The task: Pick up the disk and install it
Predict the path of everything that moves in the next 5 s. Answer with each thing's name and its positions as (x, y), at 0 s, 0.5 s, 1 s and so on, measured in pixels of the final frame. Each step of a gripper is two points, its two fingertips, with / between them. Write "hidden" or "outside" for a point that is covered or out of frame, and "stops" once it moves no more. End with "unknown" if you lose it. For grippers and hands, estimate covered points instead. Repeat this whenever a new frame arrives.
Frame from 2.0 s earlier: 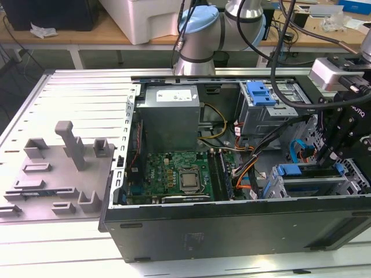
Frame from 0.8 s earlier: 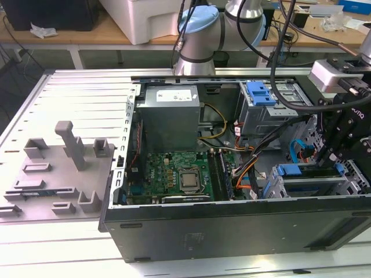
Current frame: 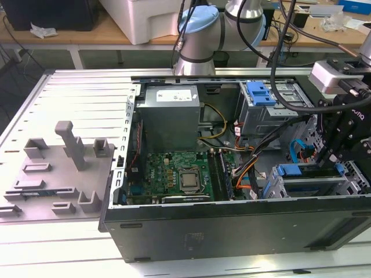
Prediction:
gripper: (323, 161)/(325, 164) (323, 162)/(325, 165) (323, 162)/(325, 165) (323, 162)/(325, 165) (323, 162)/(325, 165) (323, 162)/(325, 165) (323, 162)/(325, 165) (321, 160)/(326, 167) (320, 157)/(328, 169) (321, 156)/(329, 168) (321, 153)/(329, 164)

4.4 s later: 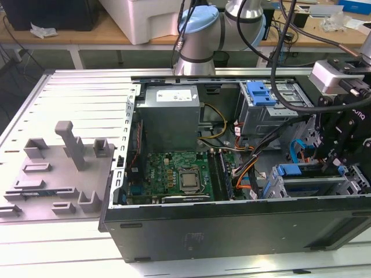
gripper: (320, 156)/(329, 168) (321, 153)/(329, 165) (322, 149)/(331, 160) (325, 143)/(334, 155) (326, 141)/(336, 152) (327, 141)/(336, 152) (327, 141)/(336, 152) (327, 141)/(336, 152) (321, 140)/(331, 151) (314, 139)/(323, 150) (312, 140)/(321, 151)

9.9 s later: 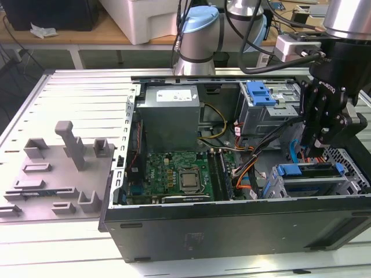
gripper: (307, 144)/(314, 154) (307, 144)/(314, 154) (308, 147)/(313, 153) (308, 147)/(313, 154) (309, 148)/(312, 152) (310, 149)/(312, 151) (311, 149)/(313, 151) (313, 149)/(315, 151) (316, 149)/(317, 151) (316, 150)/(318, 152) (318, 153)/(319, 155)

